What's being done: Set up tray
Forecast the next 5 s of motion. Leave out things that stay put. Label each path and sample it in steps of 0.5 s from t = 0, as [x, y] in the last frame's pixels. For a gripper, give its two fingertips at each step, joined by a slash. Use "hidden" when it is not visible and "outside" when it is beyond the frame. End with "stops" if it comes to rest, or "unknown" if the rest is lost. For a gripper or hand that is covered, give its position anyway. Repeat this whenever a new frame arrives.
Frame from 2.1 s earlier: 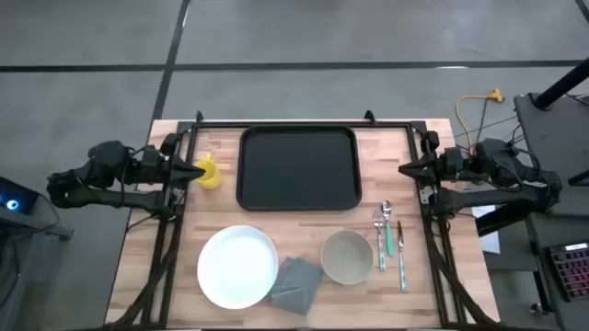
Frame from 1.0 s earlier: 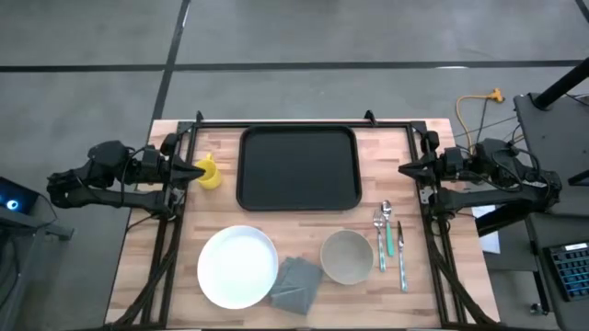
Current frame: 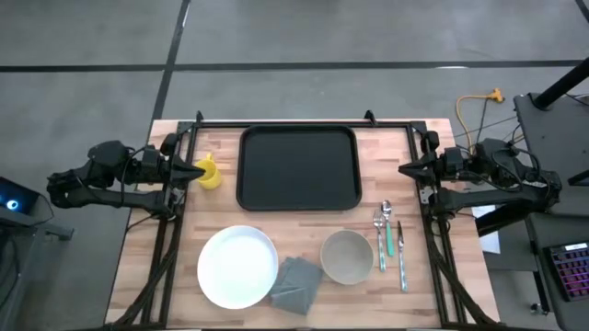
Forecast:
robot's left gripper: [206, 171]/[206, 171] [206, 171]/[206, 171] [206, 171]/[206, 171] [206, 171]/[206, 171] [206, 171]/[206, 171] [206, 171]/[206, 171] [206, 171]/[206, 171] [210, 182]/[210, 182] [214, 186]/[214, 186] stops
robot's right gripper: [398, 169]/[398, 168] [398, 169]/[398, 168] [398, 169]/[398, 168] [398, 169]/[398, 168] [398, 169]/[398, 168] [398, 169]/[398, 168] [397, 170]/[396, 169] [381, 179]/[381, 178] [381, 183]/[381, 182] [387, 182]/[387, 181] [382, 182]/[382, 181]

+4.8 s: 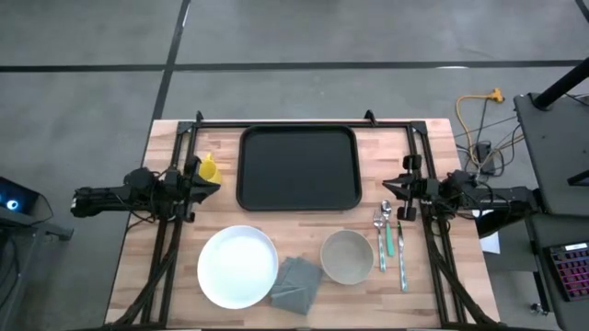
yellow mug: [207, 172] [207, 172] [207, 172] [207, 172] hidden hidden [207, 172] [207, 172] [208, 169] [220, 160] [238, 148]
robot's left gripper: [218, 186]/[218, 186] [210, 180]/[210, 180] [212, 170]/[212, 171] [213, 156]/[218, 169] [211, 163]/[218, 175] [205, 157]/[212, 168] [206, 167]/[213, 178] [211, 170]/[217, 180] [219, 175]/[223, 183] [225, 175]/[225, 175] [247, 156]/[247, 156]

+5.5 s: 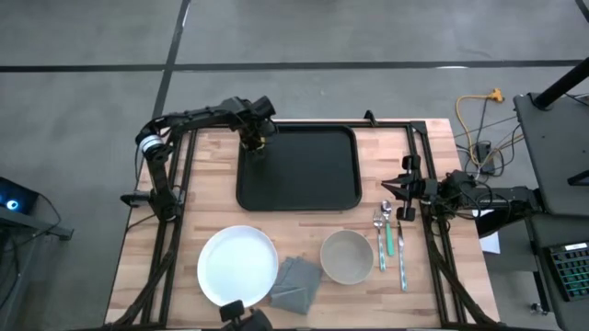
robot's left gripper: [256, 147]/[256, 147] [256, 141]/[256, 141] [255, 141]/[255, 142] [251, 135]/[253, 142] [251, 132]/[255, 141] [249, 130]/[254, 139] [255, 151]/[258, 162] [237, 191]/[240, 202] [221, 213]/[224, 225] [223, 218]/[226, 229] [229, 223]/[231, 233]

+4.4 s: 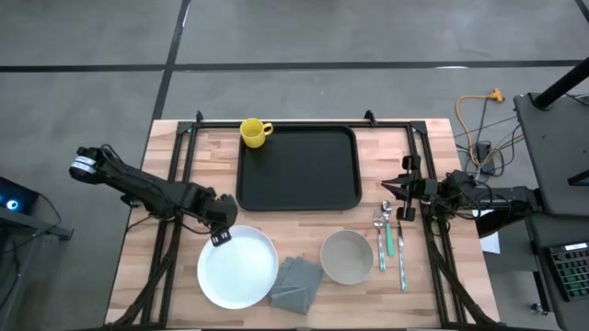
white plate: [237, 267] [237, 267] [237, 267] [239, 269] [245, 269] [256, 253] [272, 213] [275, 186] [269, 177] stops
robot's left gripper: [223, 218]/[226, 228] [228, 222]/[231, 233] [228, 225]/[230, 235] [232, 236]/[232, 237] [237, 237]/[237, 237] [244, 218]/[244, 218] [251, 183]/[251, 183] [249, 158]/[249, 158] [243, 154]/[243, 154] [242, 152]/[242, 152] [250, 152]/[250, 152]

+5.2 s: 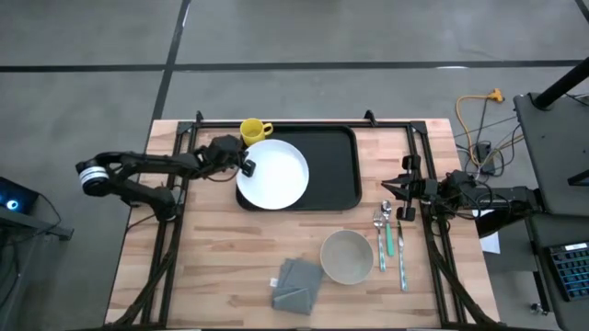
robot's left gripper: [249, 151]/[249, 151] [249, 153]/[250, 153] [248, 152]/[251, 155] [245, 164]/[249, 167] [244, 207]/[243, 213] [226, 198]/[224, 205] [223, 194]/[221, 201] [226, 195]/[225, 203] [232, 199]/[230, 206] [237, 202]/[235, 209] [238, 202]/[237, 208]
robot's right gripper: [382, 182]/[382, 182] [382, 182]/[382, 182] [382, 182]/[382, 182] [382, 182]/[382, 182] [382, 182]/[382, 182] [382, 182]/[382, 182] [382, 182]/[382, 182] [384, 181]/[384, 180] [395, 170]/[395, 170] [378, 179]/[378, 179] [367, 185]/[367, 185]

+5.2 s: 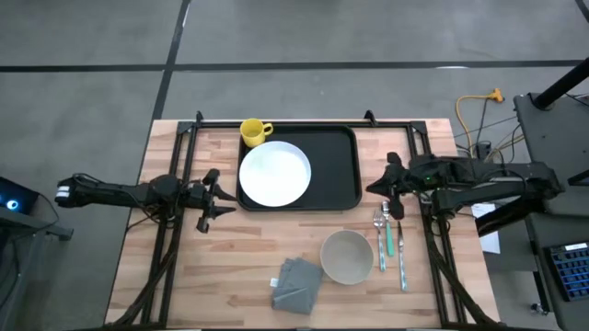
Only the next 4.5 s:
beige bowl: [347, 257] [347, 257] [347, 257] [347, 257] [347, 257] [347, 257] [347, 257] [345, 251] [332, 228] [307, 196]
robot's right gripper: [366, 189]/[366, 189] [361, 198]/[361, 198] [354, 205]/[354, 204] [348, 208]/[347, 204] [344, 209]/[343, 204] [344, 226]/[342, 215] [346, 239]/[344, 228] [346, 236]/[346, 235] [327, 201]/[327, 201] [306, 175]/[306, 175]

